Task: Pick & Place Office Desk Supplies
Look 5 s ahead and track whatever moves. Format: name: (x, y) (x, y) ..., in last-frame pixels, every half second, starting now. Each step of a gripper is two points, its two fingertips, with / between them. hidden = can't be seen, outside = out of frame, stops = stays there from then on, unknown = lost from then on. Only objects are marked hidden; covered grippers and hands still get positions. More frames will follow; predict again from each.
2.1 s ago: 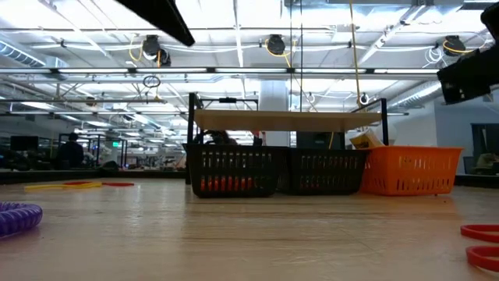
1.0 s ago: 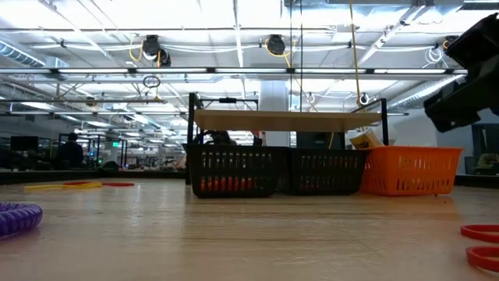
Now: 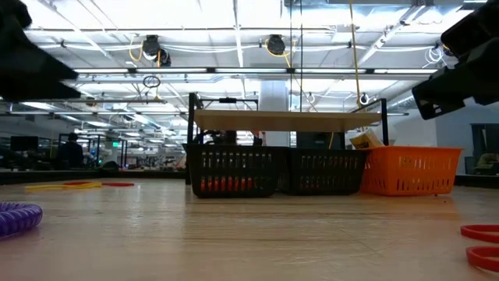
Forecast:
robot's left gripper: (84, 95)/(79, 78) (114, 142)/(116, 129) (147, 146)/(145, 132) (153, 144)/(154, 131) (153, 146)/(157, 129) (151, 147)/(157, 134) (153, 144)/(155, 133) (162, 117)/(162, 117) (187, 80)/(187, 80) (160, 105)/(160, 105) (140, 115)/(141, 107)
robot's right gripper: (431, 92)/(420, 98) (429, 91)/(417, 97) (429, 91)/(417, 97) (429, 91)/(417, 98) (424, 92)/(413, 98) (422, 84)/(411, 90) (422, 84)/(411, 90) (420, 76)/(410, 83) (420, 75)/(410, 82) (419, 80)/(409, 88) (418, 78)/(408, 85)

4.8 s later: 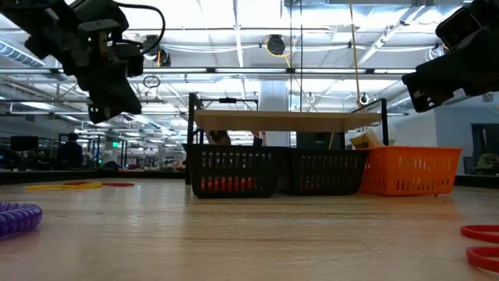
robot's left gripper: (142, 111)/(142, 108) (108, 140)/(116, 132) (102, 151)/(114, 144) (97, 167)/(110, 162) (92, 175)/(105, 173) (91, 177)/(104, 175) (91, 176)/(105, 175) (90, 177)/(104, 175) (87, 178)/(102, 175) (87, 178)/(103, 175) (87, 187)/(103, 185)

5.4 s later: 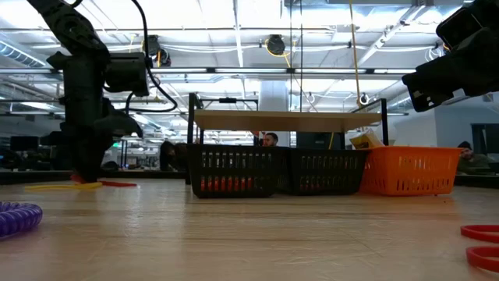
red rubber band: (104, 182) (133, 173) (146, 114) (169, 38) hidden hidden (262, 3) (269, 3) (274, 7) (277, 11) (289, 20)
robot's left gripper: (91, 187)/(93, 187) (122, 154)/(122, 154) (149, 88)/(149, 88) outside outside outside outside outside outside outside outside
robot's right gripper: (418, 78)/(408, 85) (418, 79)/(407, 86) (418, 79)/(407, 86) (408, 48)/(397, 55) outside/(360, 4) (320, 13)/(317, 20) (314, 8)/(311, 17) (314, 6)/(311, 16) outside/(304, 7) (283, 13)/(283, 22) (284, 23)/(284, 23)

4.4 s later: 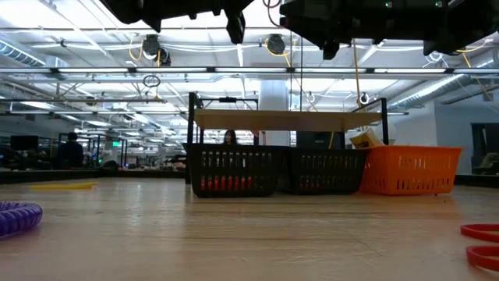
red rubber band: (274, 9) (286, 18) (299, 28) (292, 67) (292, 95) hidden hidden hidden hidden hidden hidden
robot's left gripper: outside outside outside (271, 43)/(272, 23) (267, 45)/(266, 24) (267, 44)/(266, 23) (266, 46)/(265, 25) (207, 15)/outside outside outside (188, 27)/outside
robot's right gripper: (283, 12)/(283, 22) (284, 23)/(284, 24) (284, 23)/(284, 23) (285, 43)/(285, 43) (292, 83)/(292, 83) (290, 79)/(291, 84) (289, 71)/(289, 78) (325, 42)/(322, 51) (376, 33)/(367, 42) outside/(487, 95) outside

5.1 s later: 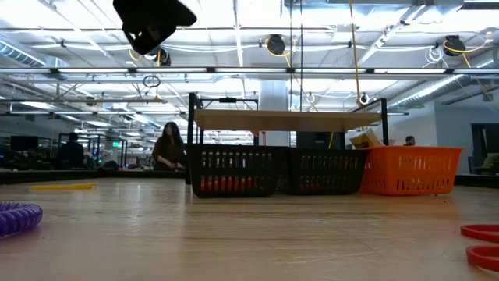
robot's left gripper: (192, 18)/outside outside outside outside outside outside outside outside outside outside outside

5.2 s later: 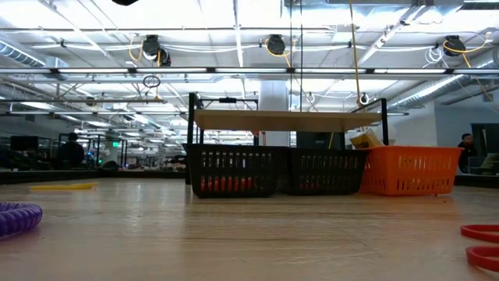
yellow hair tie: hidden hidden hidden hidden hidden hidden hidden (441, 4) (358, 11) (346, 7) (333, 4)
robot's left gripper: outside outside outside outside outside outside outside outside (260, 12)/outside outside outside
robot's right gripper: outside outside outside outside outside outside outside outside (354, 13)/(352, 15) (335, 13)/(334, 15) (332, 6)/(331, 8)

